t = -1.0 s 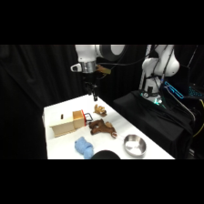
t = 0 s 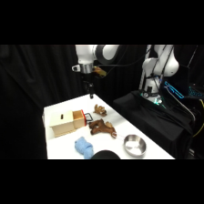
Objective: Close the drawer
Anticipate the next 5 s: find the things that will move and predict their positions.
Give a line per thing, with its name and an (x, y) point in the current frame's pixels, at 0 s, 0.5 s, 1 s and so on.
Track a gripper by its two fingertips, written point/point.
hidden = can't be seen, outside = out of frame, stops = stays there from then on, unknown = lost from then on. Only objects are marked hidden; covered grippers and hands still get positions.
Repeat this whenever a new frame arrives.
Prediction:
black robot gripper: (92, 98)/(89, 94) (92, 102)/(90, 98) (94, 107)/(91, 102) (93, 110)/(91, 106) (93, 112)/(91, 109) (91, 115)/(90, 113) (89, 117)/(89, 115) (89, 118)/(88, 117) (88, 119)/(88, 118) (88, 120)/(87, 118) (86, 120)/(86, 118)

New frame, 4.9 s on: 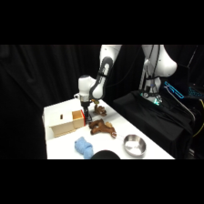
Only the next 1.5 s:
wooden drawer with red front and black handle: (78, 120) (74, 121) (69, 122) (67, 122)
black robot gripper: (87, 120)/(86, 118) (82, 120)/(81, 119) (77, 121)/(76, 119) (75, 122)/(74, 120)

